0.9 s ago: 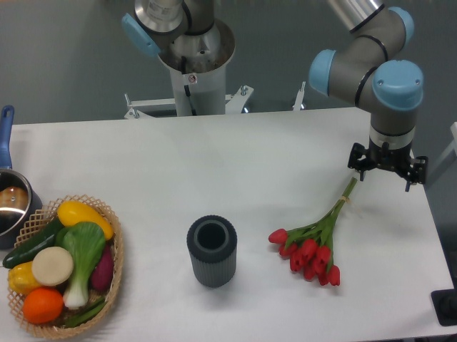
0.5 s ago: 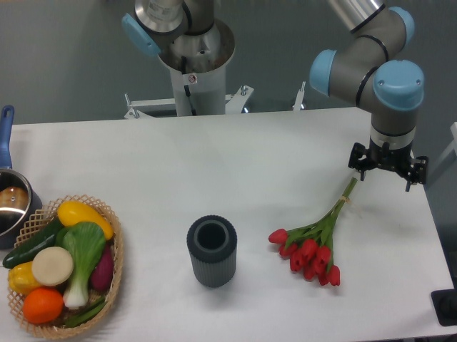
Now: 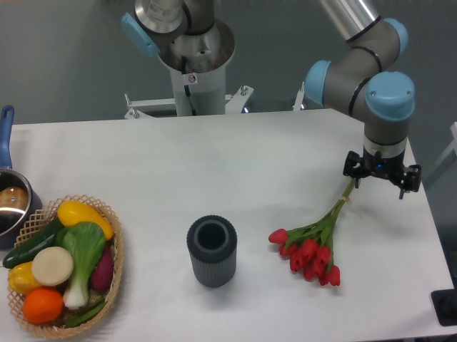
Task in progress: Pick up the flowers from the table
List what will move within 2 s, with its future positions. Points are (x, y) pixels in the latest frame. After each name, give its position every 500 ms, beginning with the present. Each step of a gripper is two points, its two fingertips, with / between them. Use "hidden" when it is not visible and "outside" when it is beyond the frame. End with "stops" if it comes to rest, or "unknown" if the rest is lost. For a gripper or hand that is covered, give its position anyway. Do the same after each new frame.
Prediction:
bunch of red tulips: (316, 241) (316, 241) (316, 241) (320, 244) (329, 247)
gripper: (401, 195)/(360, 186) (368, 219)/(330, 205) (356, 228)/(320, 213) (350, 242)/(317, 226) (336, 236)/(336, 236)

